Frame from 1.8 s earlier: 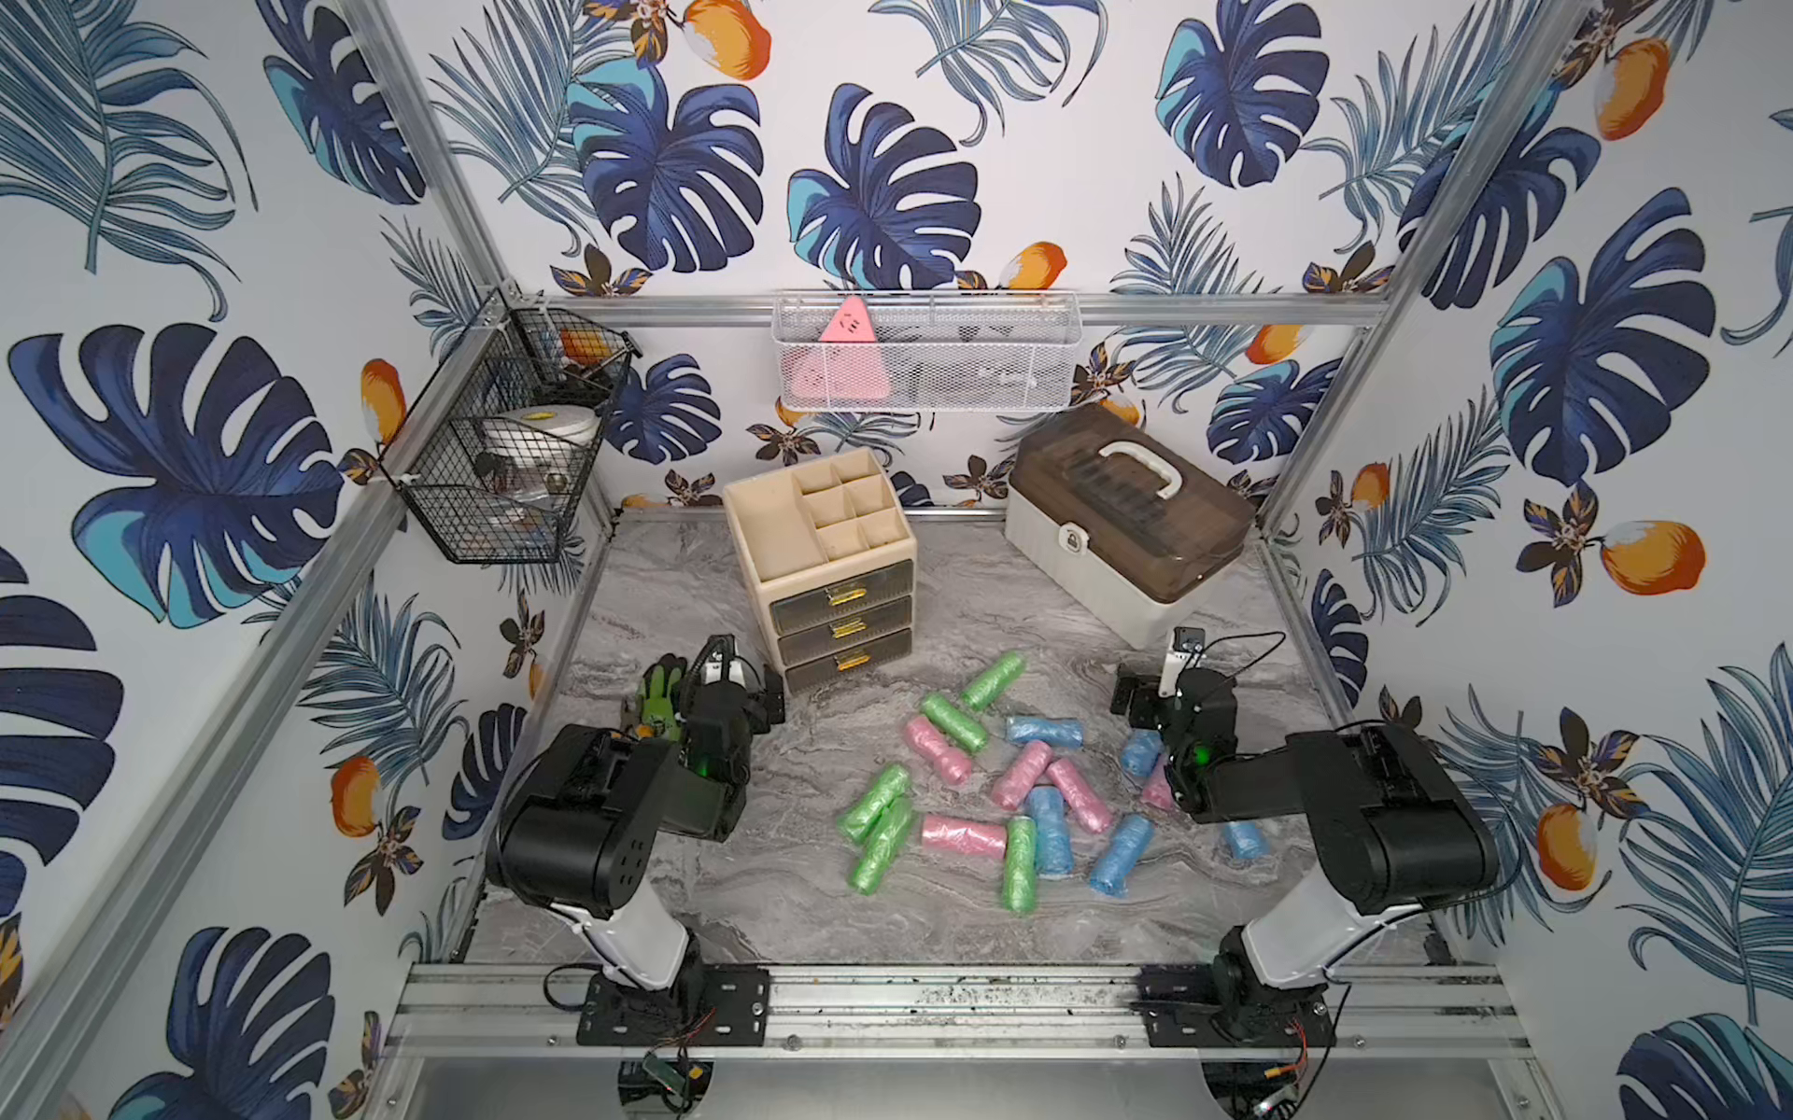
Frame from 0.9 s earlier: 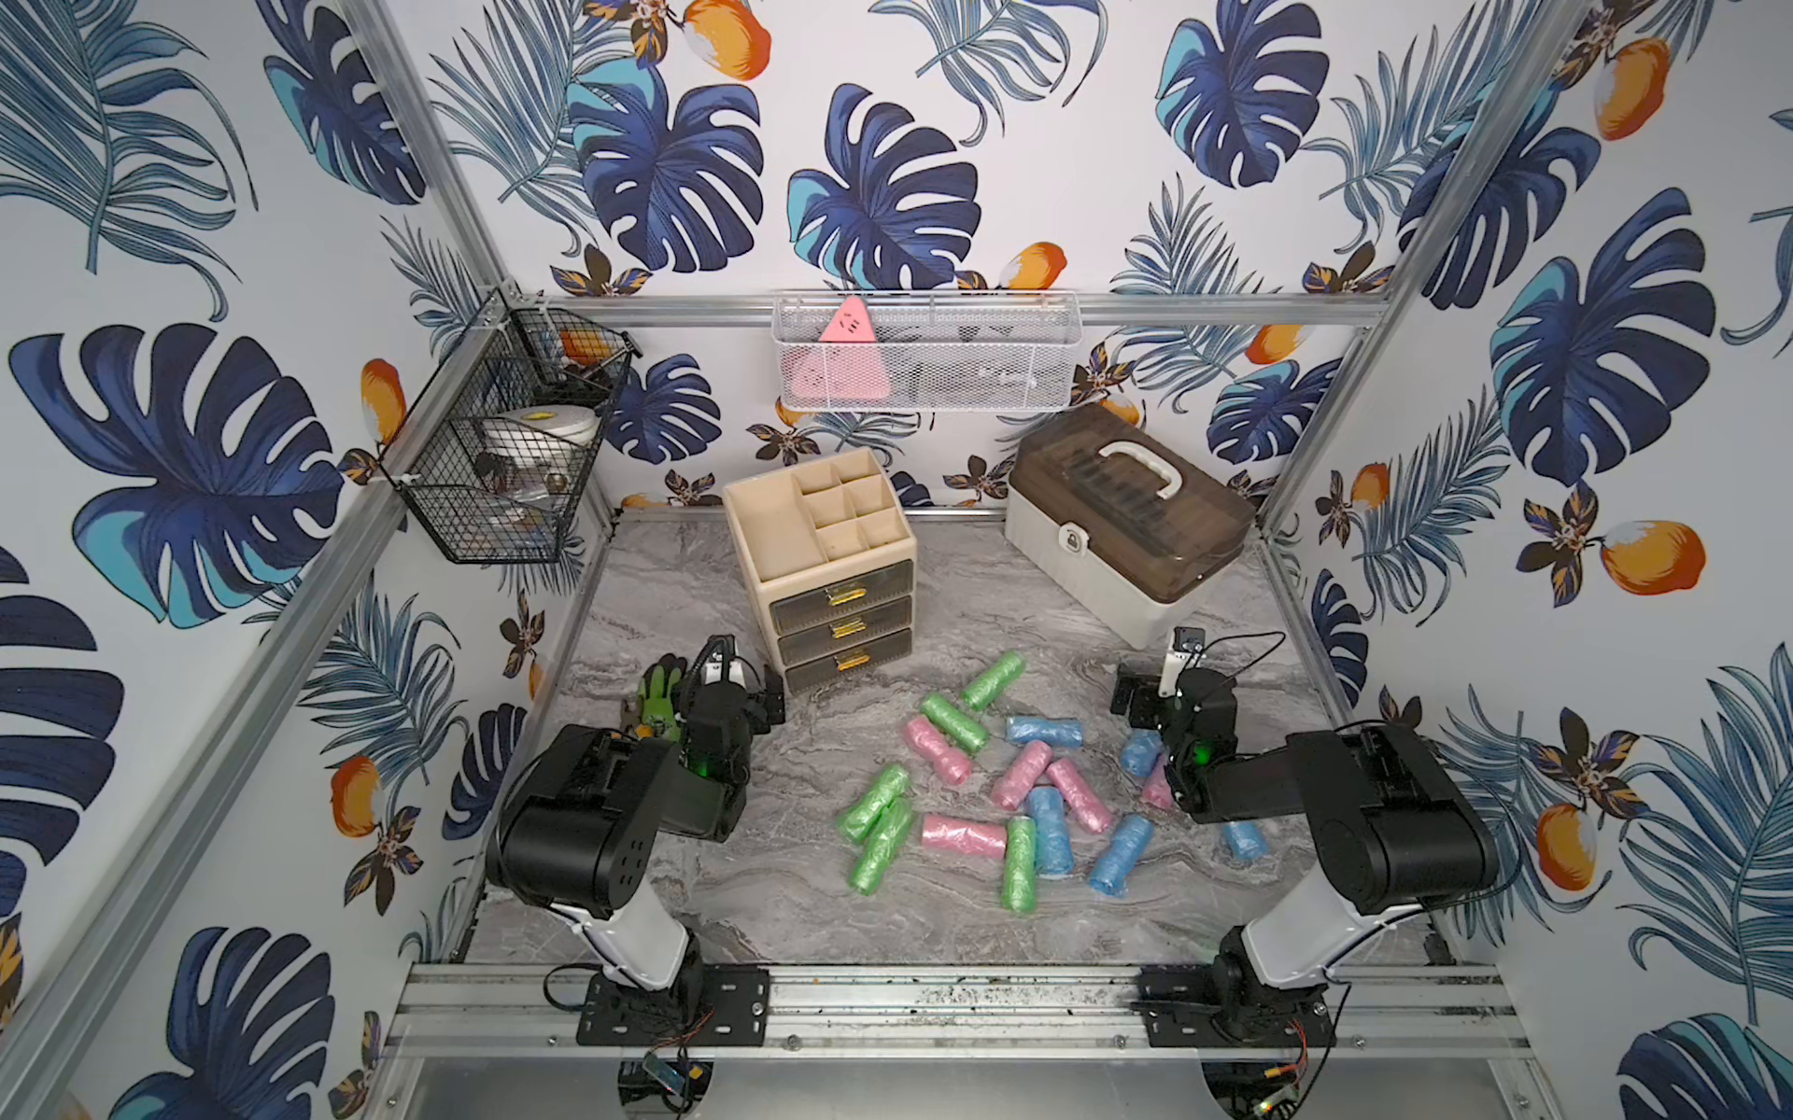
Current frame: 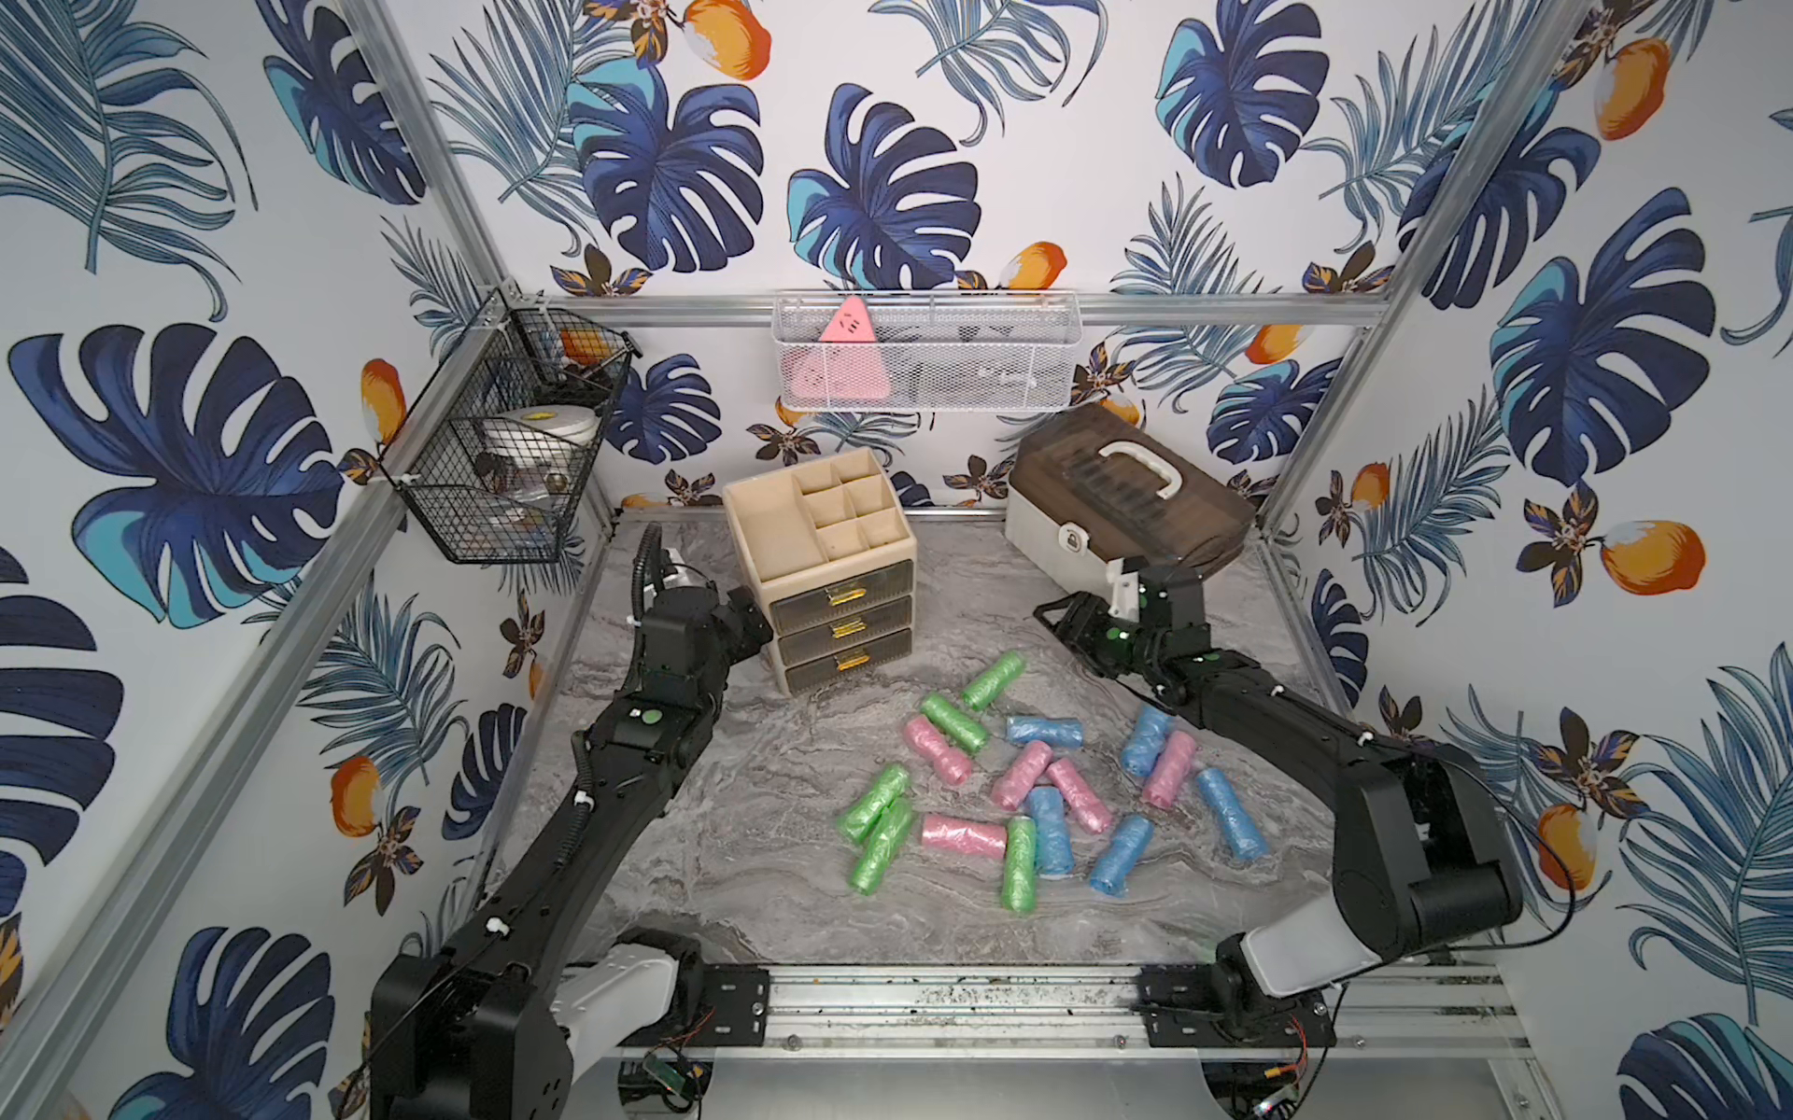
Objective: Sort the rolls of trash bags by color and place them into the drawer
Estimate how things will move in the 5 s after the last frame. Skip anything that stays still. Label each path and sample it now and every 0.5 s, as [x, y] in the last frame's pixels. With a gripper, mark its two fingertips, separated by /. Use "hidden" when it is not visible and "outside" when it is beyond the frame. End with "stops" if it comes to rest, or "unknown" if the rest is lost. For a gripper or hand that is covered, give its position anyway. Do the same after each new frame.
robot's left gripper: [690, 618]/[749, 591] [696, 594]/[750, 564] [707, 593]/[755, 561] [715, 592]/[760, 561] [721, 593]/[763, 562] [724, 592]/[765, 563] [724, 592]/[765, 562] [722, 591]/[761, 561] [724, 587]/[764, 557] [710, 551]/[762, 526] [776, 530]/[833, 526]
robot's right gripper: [1035, 612]/[1056, 633] [894, 618]/[907, 637] [861, 598]/[871, 615] [849, 583]/[857, 601] [847, 580]/[853, 594] [850, 575]/[853, 584] [851, 578]/[853, 584] [856, 592]/[857, 598] [857, 609]/[858, 615] stops

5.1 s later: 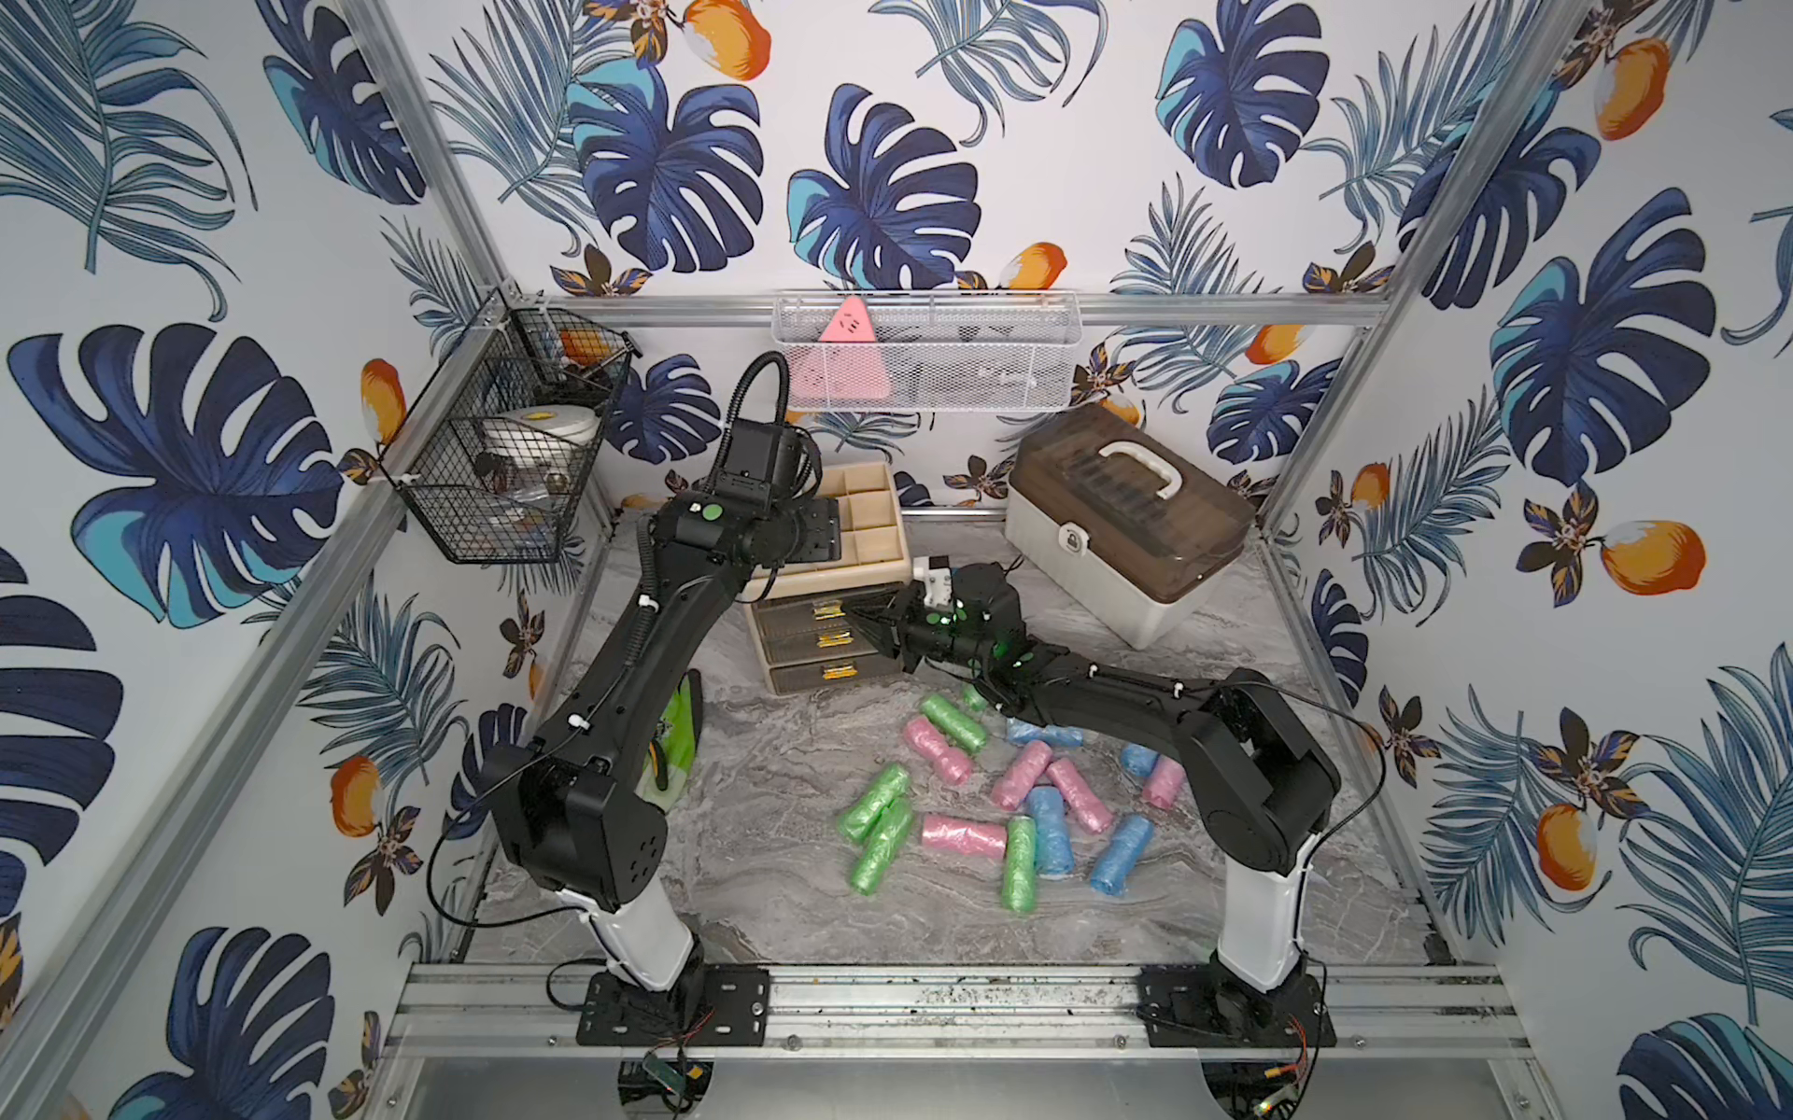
translucent drawer with gold handle: [826, 596] [826, 596] [826, 596] [825, 598] [824, 603] [827, 614] [833, 630] [835, 642] stops
robot's left gripper: [780, 533]/[834, 530] [789, 532]/[834, 529] [801, 520]/[831, 516] [808, 519]/[814, 518] [806, 520]/[810, 520] [802, 522]/[806, 521] [797, 521]/[801, 520] [797, 520]/[801, 519] [797, 519]/[801, 519] [775, 522]/[821, 512] [757, 511]/[824, 493]
robot's right gripper: [843, 609]/[845, 615] [841, 610]/[843, 616] [841, 611]/[843, 617] [840, 611]/[842, 617] [840, 616]/[841, 622] [841, 625]/[843, 631] [853, 649]/[855, 656] [860, 670]/[862, 676] [855, 676]/[857, 682] [865, 677]/[880, 713] [928, 674]/[951, 698]

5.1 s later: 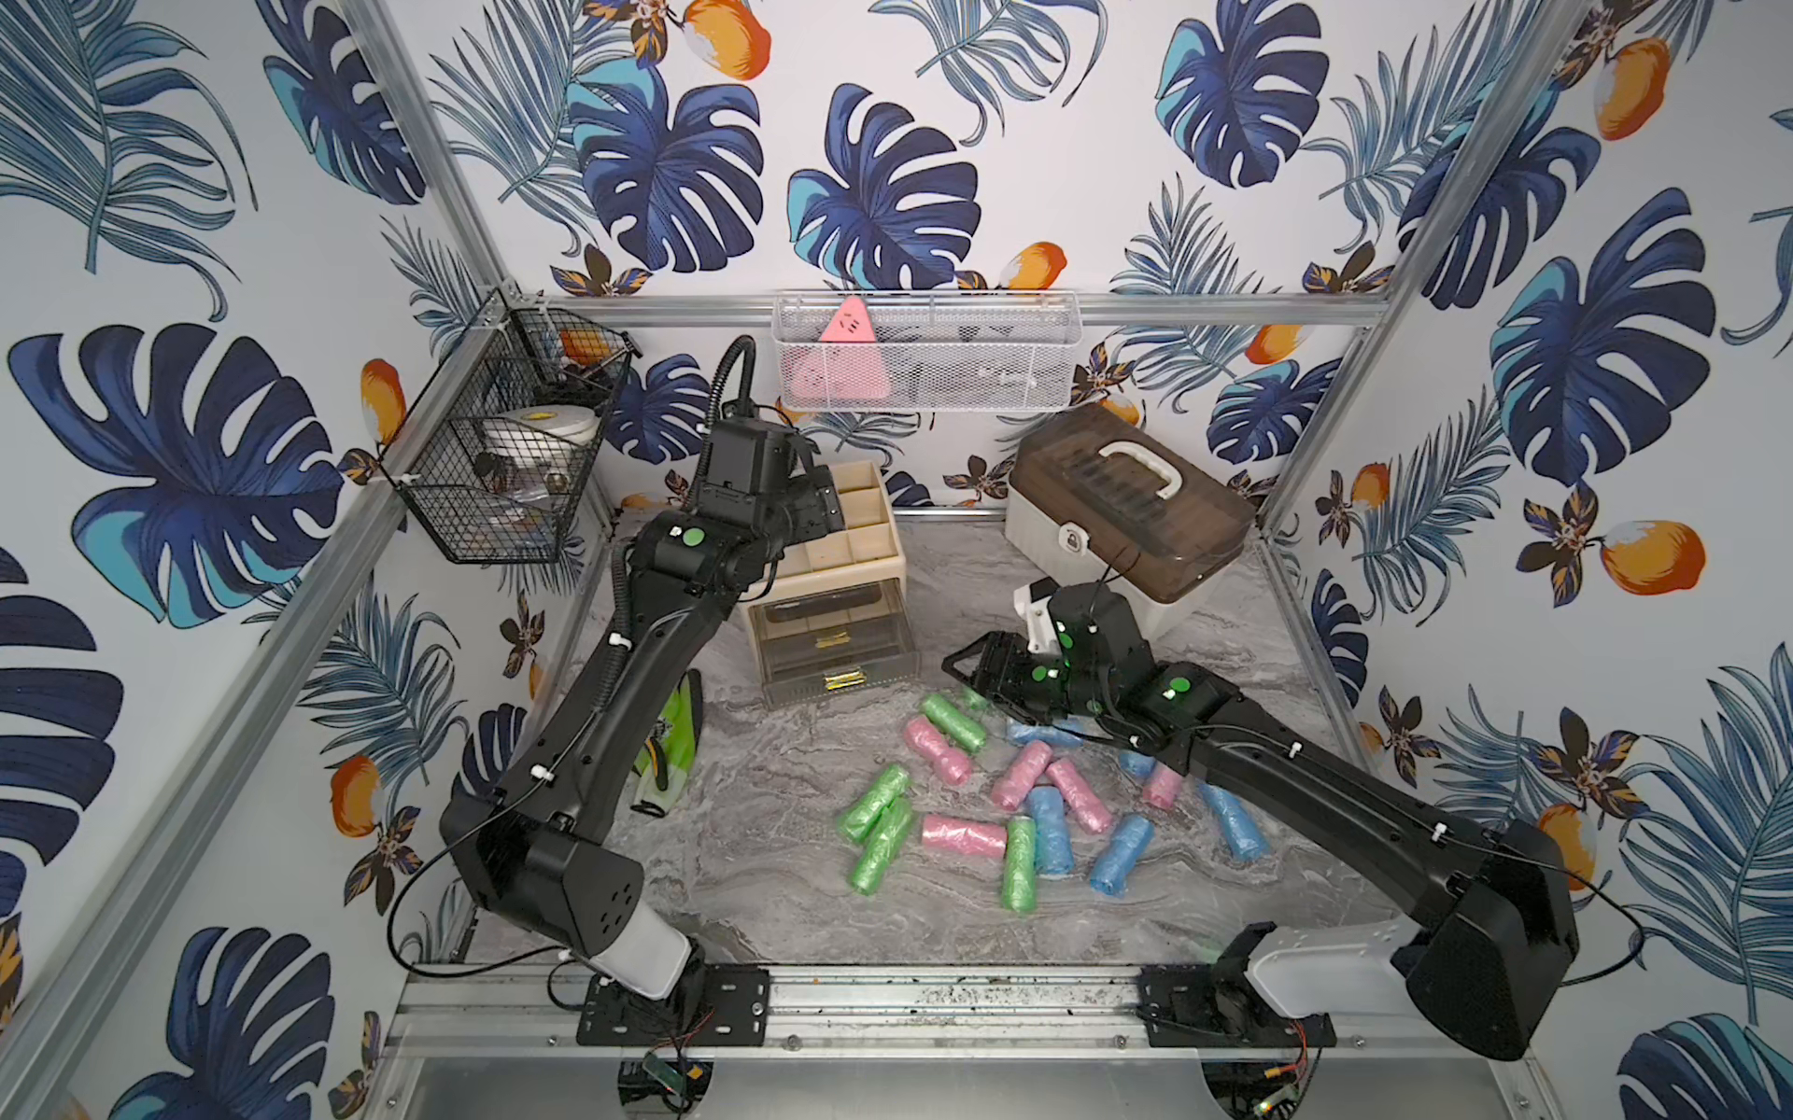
green trash bag roll: hidden [992, 678] [992, 678] [992, 678] [1000, 661] [1003, 607] [922, 594] [880, 608] [882, 611] [880, 627] [880, 630]
robot's left gripper: [760, 507]/[827, 490] [754, 595]/[825, 588] [727, 645]/[801, 639] [724, 655]/[799, 650] [725, 657]/[800, 652] [725, 650]/[806, 643] [716, 662]/[798, 655] stops
robot's right gripper: [946, 664]/[973, 683] [993, 683]/[1026, 696] [976, 675]/[1012, 692] [973, 670]/[1006, 686] [992, 670]/[1005, 675] [1011, 600]/[1022, 603] [904, 599]/[915, 598] [868, 613]/[879, 612] [872, 619]/[886, 617] [866, 629]/[898, 624] [872, 616]/[909, 612]

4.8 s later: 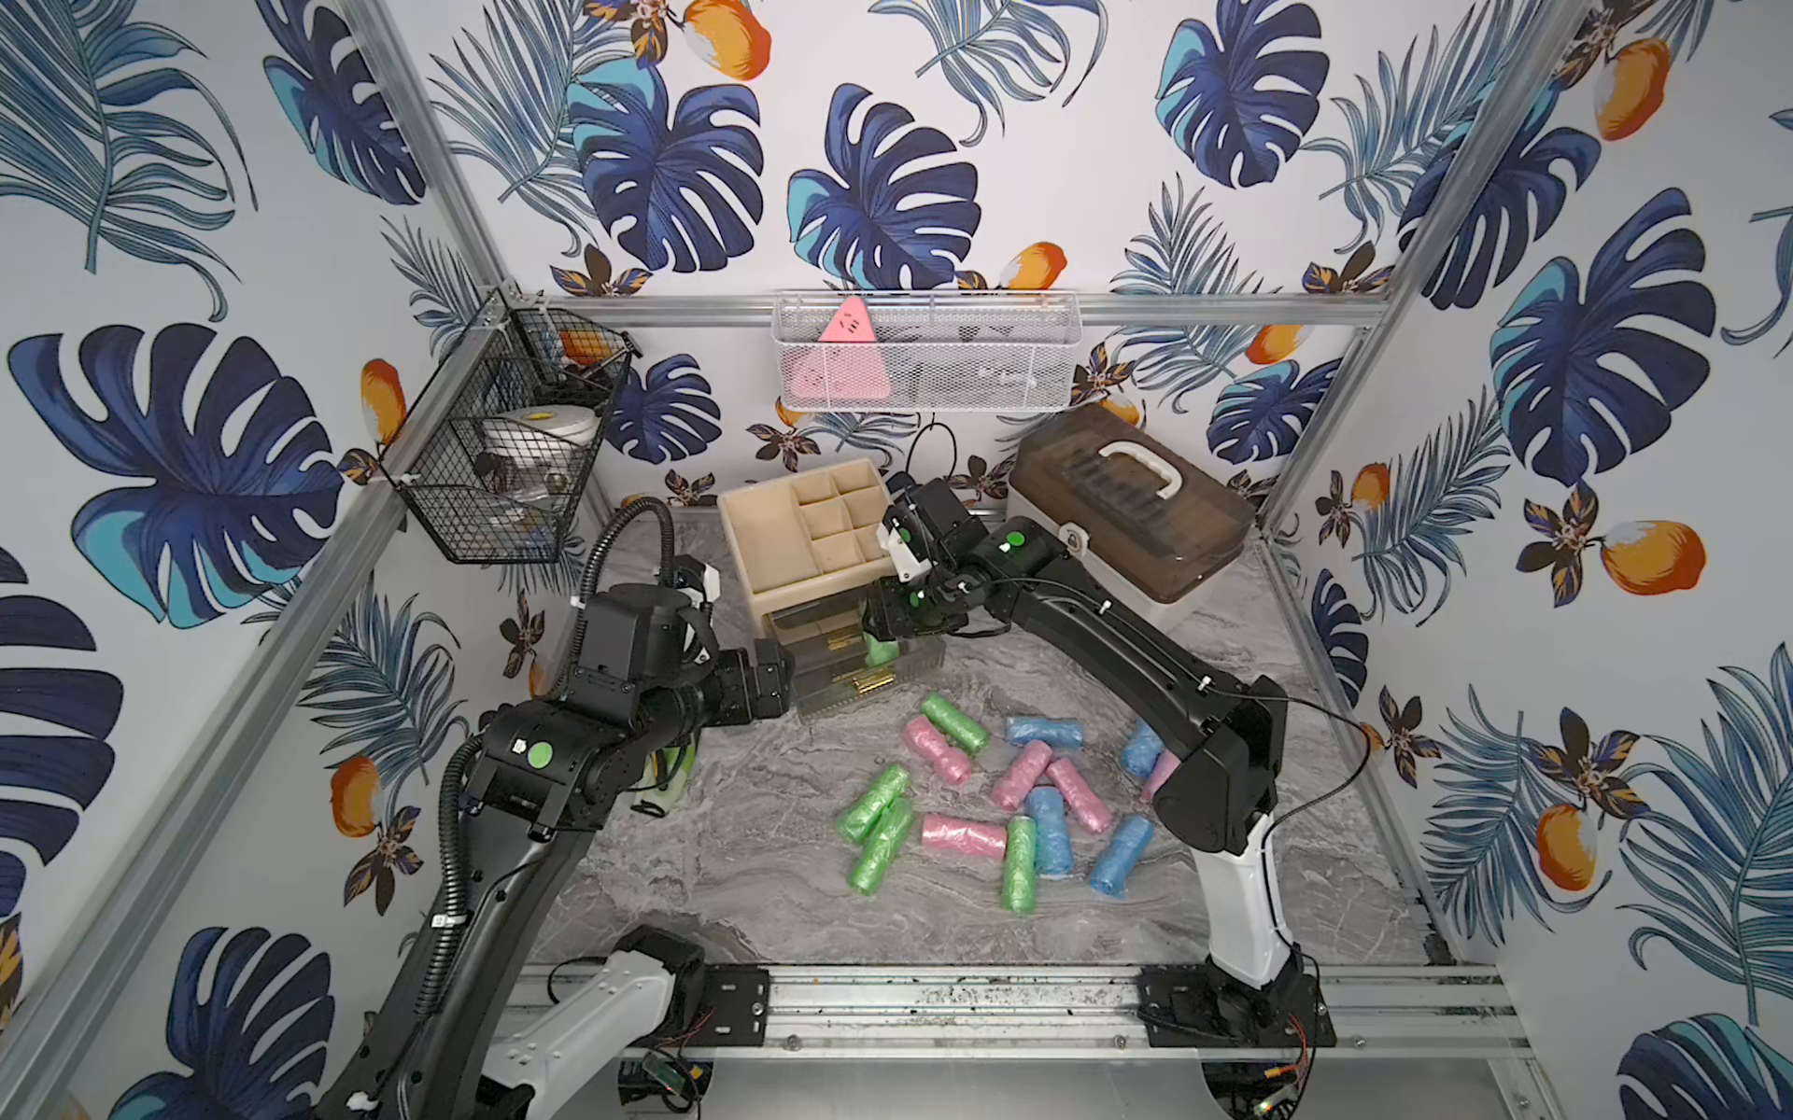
green trash bag roll: [1020, 862] [1020, 862] [1020, 862] [1020, 862] [1020, 862] [1015, 836] [998, 735] [948, 671] [885, 640] [846, 632] [849, 637]
blue trash bag roll: [1051, 829] [1051, 829] [1051, 829] [1051, 829] hidden hidden [986, 806] stops
robot's left gripper: [711, 667]/[793, 660] [718, 672]/[799, 664] [737, 681]/[814, 674] [745, 683]/[820, 677] [743, 685]/[819, 679] [745, 682]/[821, 676] [744, 680]/[820, 675] [732, 688]/[810, 682] [723, 695]/[802, 688] stops
robot's right gripper: [865, 625]/[901, 620] [912, 629]/[948, 624] [1008, 768]/[1040, 765] [1017, 861]/[1044, 859] [1008, 881]/[1039, 879] [1010, 859]/[1025, 858] [992, 740]/[1006, 737] [958, 698]/[971, 694] [856, 634]/[868, 629] [852, 655]/[863, 650] [842, 648]/[878, 638]

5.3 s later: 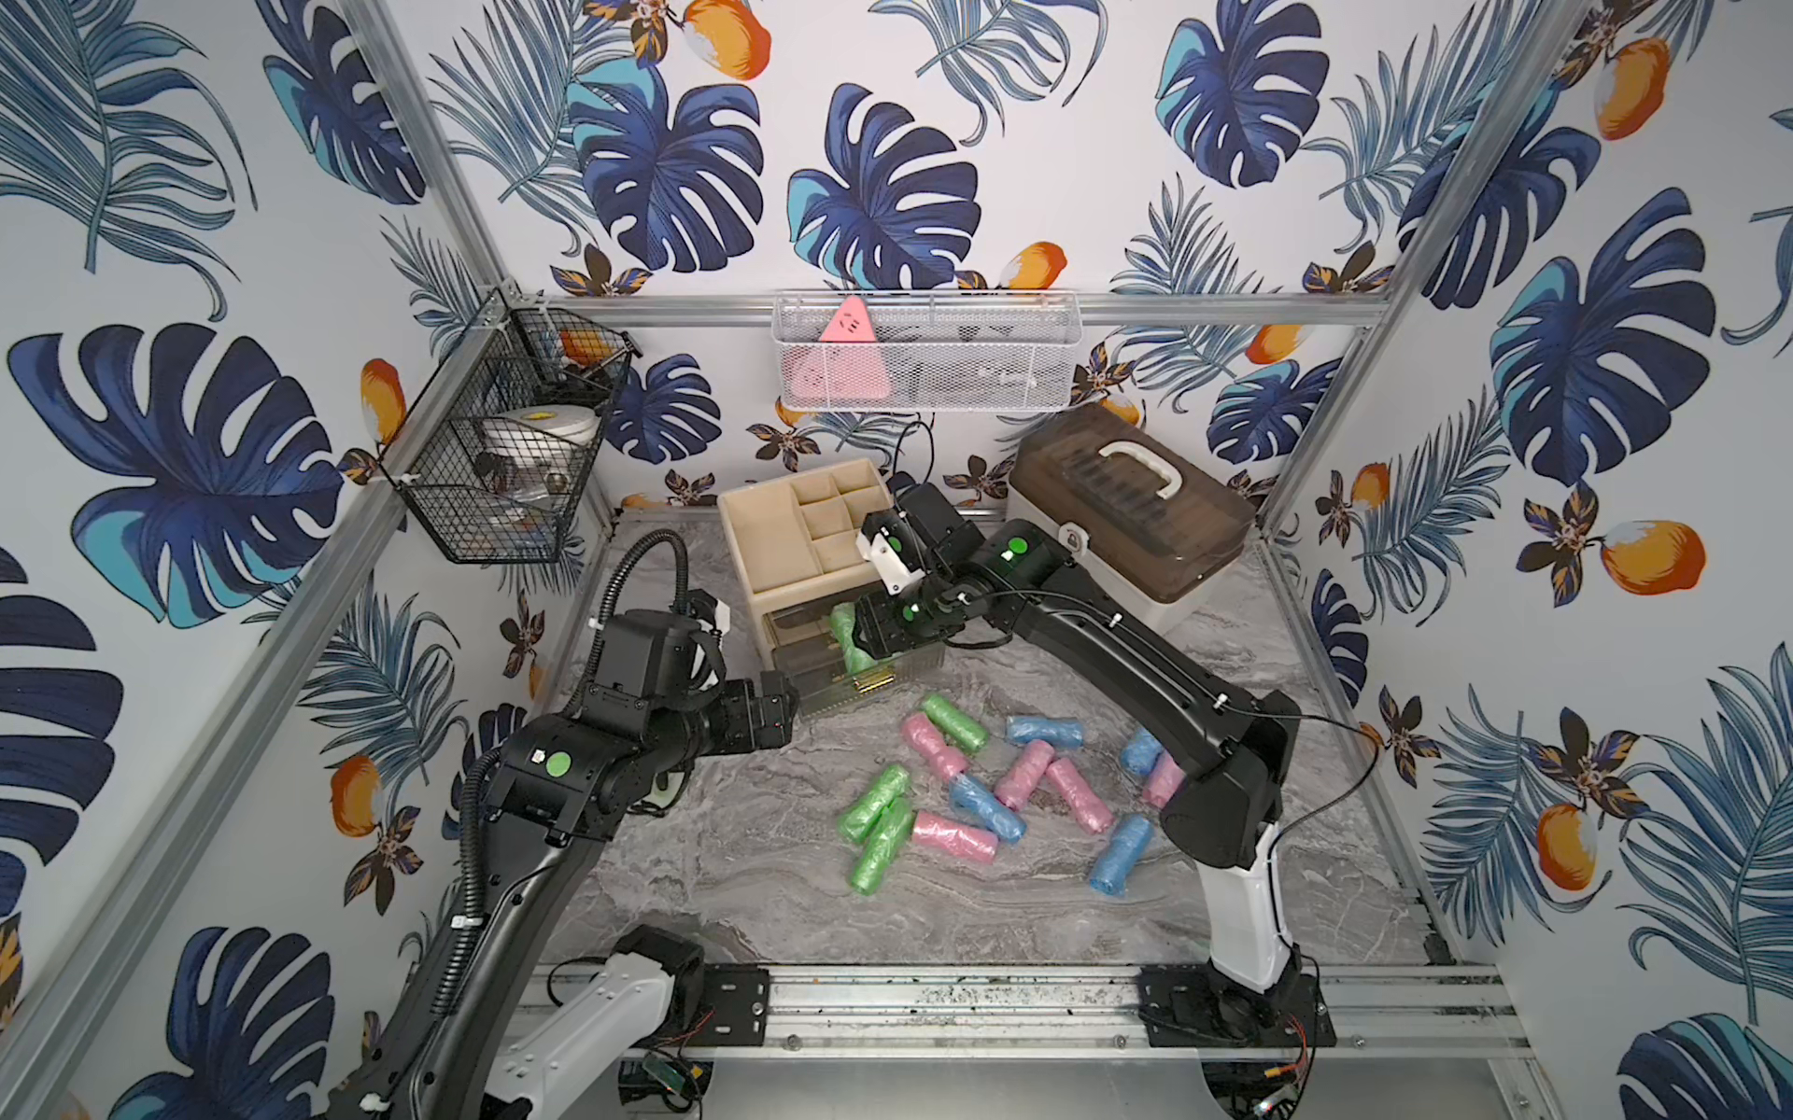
green trash bag roll: [955, 720] [955, 720] [955, 720] [956, 720] [965, 710] [984, 652] [916, 591] [861, 618] [833, 640] [809, 658] [802, 660]
robot's left gripper: [719, 704]/[798, 697] [749, 710]/[820, 702] [754, 694]/[825, 684] [752, 711]/[821, 698] [748, 717]/[818, 704] [745, 715]/[815, 700] [726, 708]/[799, 691] [706, 707]/[783, 688] [705, 708]/[781, 689] [706, 711]/[780, 694] [746, 737]/[795, 731]
robot's right gripper: [855, 640]/[893, 629] [978, 647]/[1009, 642] [956, 708]/[985, 704] [946, 724]/[976, 719] [954, 730]/[971, 727] [994, 654]/[1005, 653] [907, 601]/[919, 600] [829, 633]/[840, 632] [824, 649]/[837, 648] [818, 647]/[851, 644] [878, 624]/[910, 619]

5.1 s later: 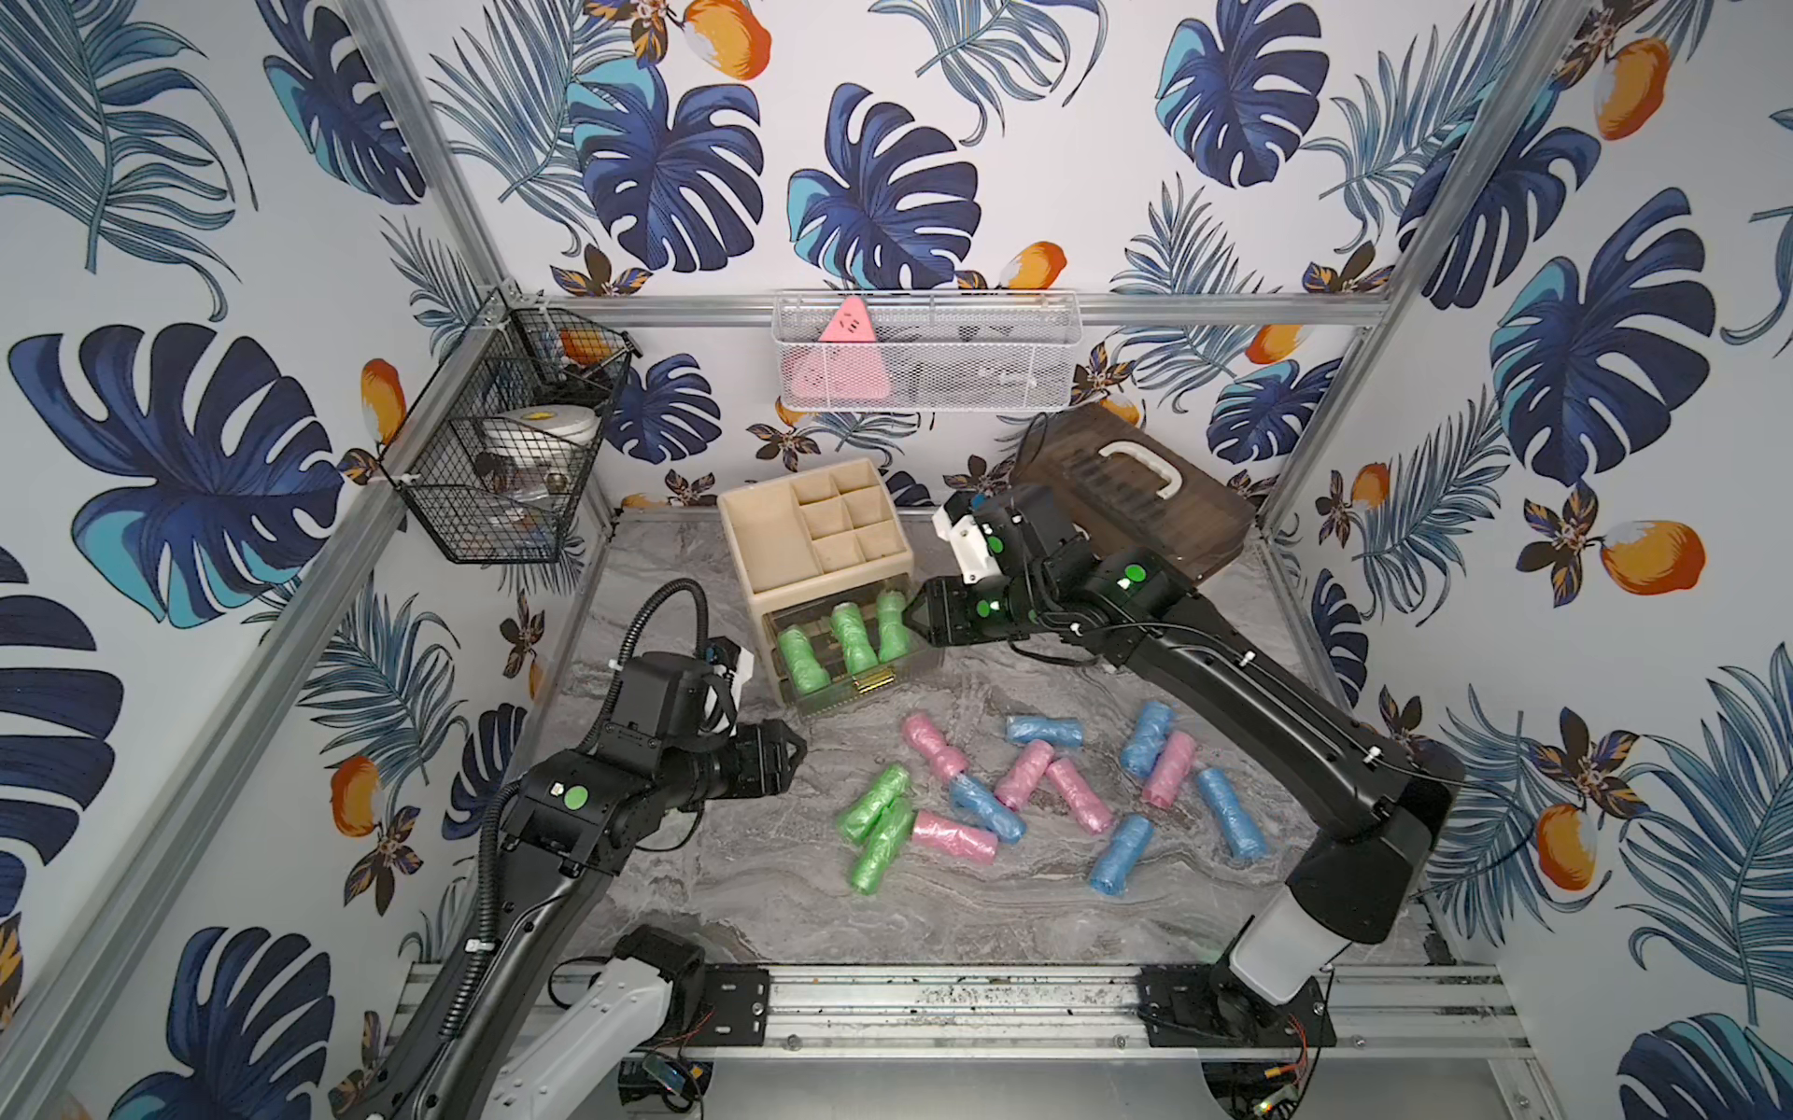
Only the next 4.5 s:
green trash bag roll: [883, 846] [883, 846] [883, 846] [884, 846] [889, 847] [894, 840] hidden [824, 638] stops
robot's left gripper: [759, 751]/[807, 748] [824, 806]/[871, 818] [871, 832]/[915, 855] [868, 840]/[902, 857] [882, 847]/[899, 856] [896, 834]/[915, 844] [885, 725]/[911, 730] [824, 641]/[847, 637] [814, 635]/[837, 626] [800, 644]/[847, 626]
robot's right gripper: [903, 619]/[936, 616] [969, 652]/[1001, 650] [1007, 656]/[1038, 656] [1022, 655]/[1052, 656] [1023, 653]/[1053, 654] [1033, 647]/[1063, 648] [1033, 643]/[1062, 646] [1015, 644]/[1042, 649] stops

